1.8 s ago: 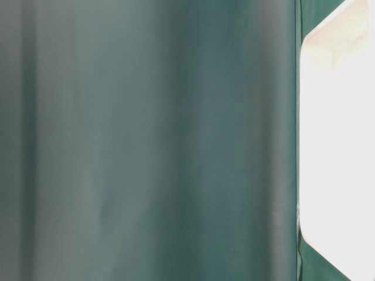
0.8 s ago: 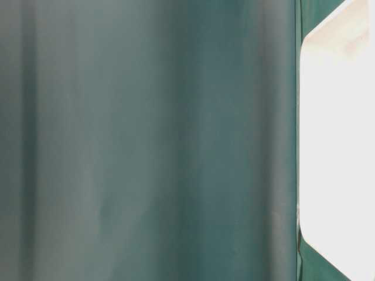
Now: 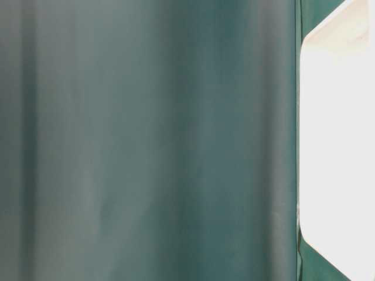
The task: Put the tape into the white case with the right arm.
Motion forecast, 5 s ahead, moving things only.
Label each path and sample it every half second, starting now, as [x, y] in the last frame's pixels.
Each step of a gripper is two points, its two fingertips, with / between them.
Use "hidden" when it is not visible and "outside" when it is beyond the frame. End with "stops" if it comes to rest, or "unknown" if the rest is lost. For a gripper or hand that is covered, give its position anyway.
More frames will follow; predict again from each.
robot's right gripper: outside outside outside outside/[290, 40] [363, 143]/[322, 155] outside/[346, 235] outside outside outside outside outside

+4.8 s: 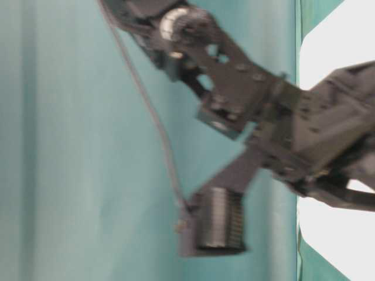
red tape roll: hidden hidden [339, 211] [296, 197] [297, 196] [326, 199] [340, 203] stops
robot's right gripper: outside outside [318, 212]/[314, 211] [276, 198]/[274, 196] [285, 196]/[283, 194] [292, 200]/[282, 192] [295, 194]/[275, 179] [285, 126]/[265, 121] [290, 53]/[269, 59] outside outside

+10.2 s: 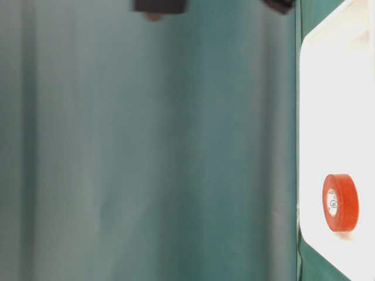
teal tape roll: hidden hidden [336, 40] [300, 55] [297, 57] [318, 66] [332, 73] [335, 74] [337, 75] stops
robot's right gripper: outside outside [323, 46]/[319, 48] [288, 56]/[285, 56] [292, 59]/[289, 58] [300, 56]/[287, 54] [315, 48]/[290, 45] outside outside outside outside

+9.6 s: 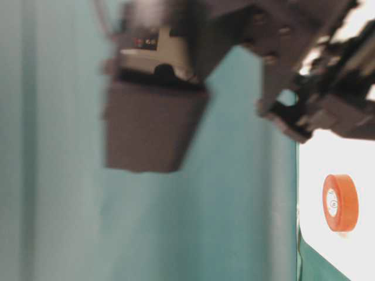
white tape roll: hidden hidden hidden [336, 137] [336, 131] [359, 137] [364, 139] stops
robot's right gripper: outside outside [333, 161]/[329, 160] [320, 137]/[317, 136] [323, 133]/[319, 132] [332, 139]/[307, 133] [325, 137]/[297, 131] [307, 45]/[281, 52] outside outside outside

